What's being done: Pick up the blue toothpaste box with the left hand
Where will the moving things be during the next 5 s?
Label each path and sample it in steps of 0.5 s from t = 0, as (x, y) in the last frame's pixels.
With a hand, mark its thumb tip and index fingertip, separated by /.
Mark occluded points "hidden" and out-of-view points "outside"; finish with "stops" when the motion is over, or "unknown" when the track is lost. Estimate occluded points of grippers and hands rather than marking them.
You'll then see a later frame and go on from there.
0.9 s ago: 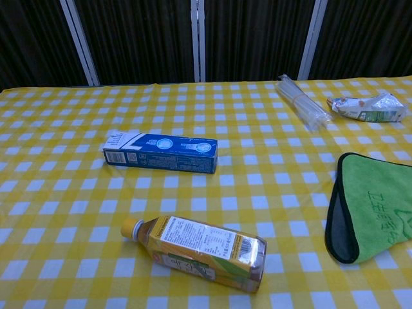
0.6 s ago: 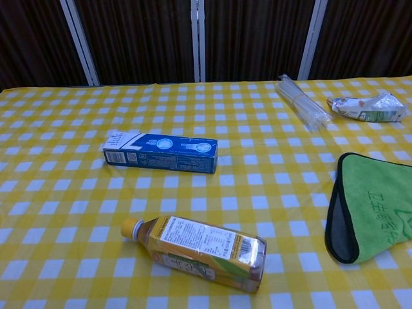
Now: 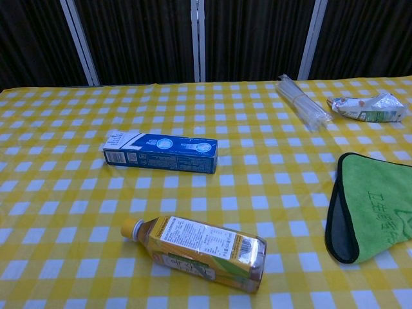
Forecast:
blue toothpaste box: (160, 153) (160, 153) (160, 153) (160, 153) (161, 153) (167, 149) (173, 115) (204, 79) (221, 51) (222, 24) (199, 17)
blue and white toothpaste tube: hidden hidden hidden hidden hidden hidden hidden hidden (164, 109) (174, 113) (200, 140)
left robot hand: outside (12, 155)/(57, 71) (100, 151)/(140, 92) (132, 161)/(164, 114) (157, 167)/(181, 132) (170, 163)/(189, 137) (173, 131)/(192, 101) (207, 95)/(214, 57) (224, 66)/(224, 27) (229, 43)/(225, 5) outside

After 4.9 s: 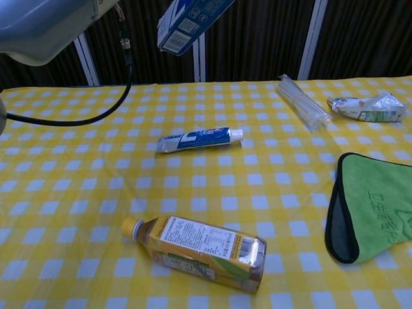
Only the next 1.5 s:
blue toothpaste box: (207, 1) (168, 81) (148, 154) (145, 182)
left robot hand: outside (149, 131)/(166, 89) (120, 155)/(145, 97) outside

